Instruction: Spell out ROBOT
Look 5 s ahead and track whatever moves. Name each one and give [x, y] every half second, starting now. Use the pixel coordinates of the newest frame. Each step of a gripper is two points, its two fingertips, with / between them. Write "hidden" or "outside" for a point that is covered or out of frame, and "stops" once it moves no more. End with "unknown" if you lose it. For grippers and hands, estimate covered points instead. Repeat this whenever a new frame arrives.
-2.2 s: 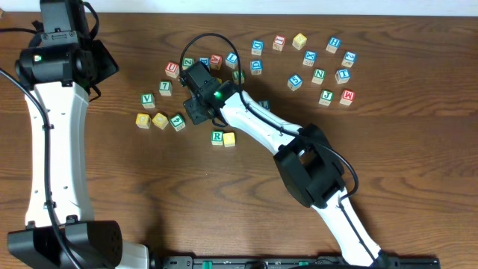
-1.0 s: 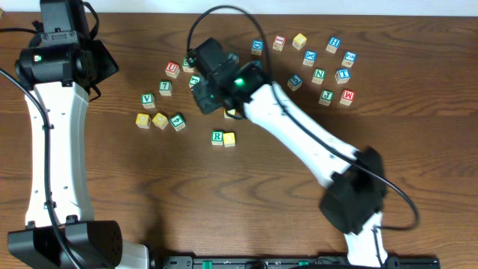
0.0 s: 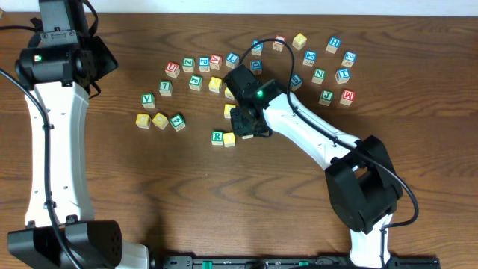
green B block: [247, 132] [242, 143] stops
robot's left gripper: [73, 76]/[100, 60] [73, 75]/[100, 59] [73, 75]/[100, 59] [77, 76]/[104, 60] [98, 78]/[124, 64] [103, 80]/[129, 66] [103, 79]/[130, 66] [106, 78]/[132, 66] [111, 77]/[137, 65] [120, 85]/[141, 74] [136, 108]/[154, 96]
robot's right gripper: [242, 128]/[250, 127] [237, 135]/[246, 134] [237, 134]/[247, 133] [249, 109]/[264, 109] [265, 94]/[281, 94] [286, 80]/[303, 82] [306, 76]/[324, 79] [304, 73]/[323, 75] [301, 73]/[321, 75] [293, 74]/[312, 76] [291, 75]/[314, 77]

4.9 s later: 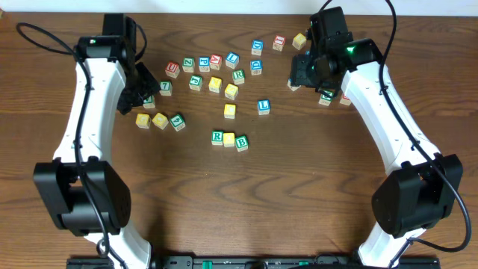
robot's left gripper: [132, 107]/[151, 94] [144, 117]/[160, 105] [149, 124]/[165, 111] [151, 124]/[167, 112] [153, 129]/[168, 117] [154, 128]/[167, 117] [155, 126]/[167, 115] [155, 126]/[167, 115] [157, 125]/[166, 116] [154, 117]/[164, 110] [153, 106]/[163, 100]

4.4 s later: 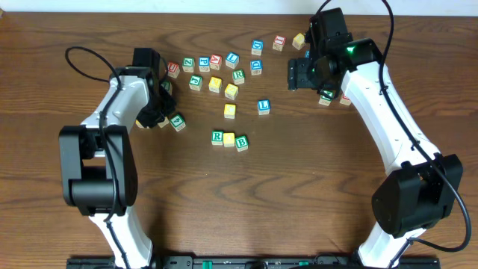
robot's left gripper: [156, 120]/[165, 113] [151, 103]/[162, 97] [157, 117]/[168, 111] [153, 122]/[168, 113] [158, 123]/[170, 116] [161, 121]/[168, 117] [166, 112]/[174, 108] [234, 123]/[244, 123] [250, 132]/[259, 132] [251, 138]/[259, 138] [248, 137]/[264, 137]
robot's right gripper: [289, 78]/[319, 79] [291, 78]/[321, 78] [292, 79]/[322, 79] [292, 79]/[322, 79] [292, 79]/[322, 79] [291, 80]/[322, 79] [293, 79]/[324, 79] [321, 69]/[353, 74] [330, 72]/[362, 78] stops

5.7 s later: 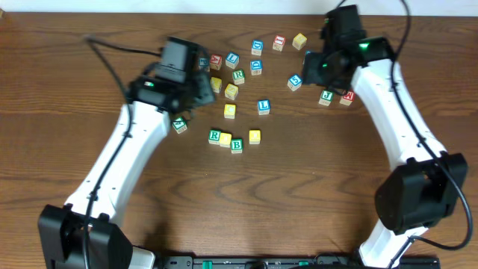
blue L block: [264, 107] hidden hidden hidden hidden hidden hidden hidden [264, 81] hidden hidden
yellow letter block: [230, 111] [230, 111] [230, 111] [230, 111] [230, 111] [230, 111] [230, 111] [227, 111] [214, 113] [211, 114] [210, 113]
robot's left gripper: [189, 94]/[208, 88] [147, 96]/[164, 85] [147, 96]/[164, 85] [147, 96]/[164, 85] [147, 96]/[164, 86] [147, 97]/[164, 86] [147, 97]/[165, 86] [147, 97]/[165, 86] [147, 96]/[164, 85] [127, 97]/[143, 85] [114, 98]/[130, 86]
robot's right gripper: [301, 74]/[322, 77] [276, 103]/[276, 103] [265, 114]/[265, 114] [260, 116]/[261, 116] [261, 117]/[261, 117] [266, 92]/[267, 92] [256, 97]/[256, 97] [238, 110]/[239, 110] [215, 106]/[216, 105] [215, 105]/[218, 104] [216, 125]/[218, 124]

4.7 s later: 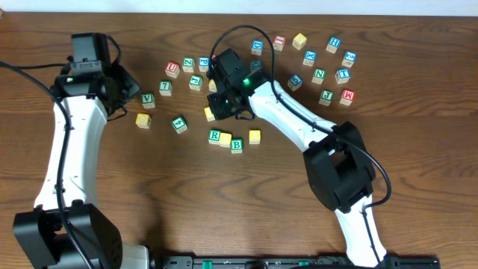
yellow letter block: [211, 114] [209, 113] [208, 112] [201, 101] stops
robot's right gripper: [216, 111]/[219, 110] [213, 125]/[215, 124] [213, 122]/[214, 122] [203, 99]/[204, 98] [239, 54]/[259, 51] [303, 67]/[323, 70] [334, 65]/[353, 69] [341, 62]/[360, 65] [335, 70]/[352, 72] [337, 71]/[346, 72] [339, 72]/[346, 73]

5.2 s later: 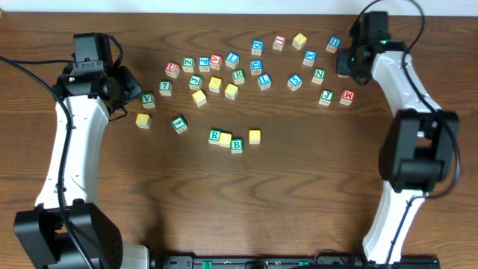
blue T block: [344, 71] [316, 78] [292, 99] [287, 113] [289, 115] [288, 114] [288, 114] hidden hidden hidden hidden
robot's right gripper: [342, 63]/[349, 64] [309, 74]/[315, 75] [279, 99]/[286, 99] [285, 104]/[292, 104] [285, 110]/[292, 110] [283, 112]/[296, 112] [259, 106]/[272, 106] [241, 126]/[253, 125] [245, 129]/[259, 127] [249, 136]/[260, 135] [250, 133]/[256, 132]

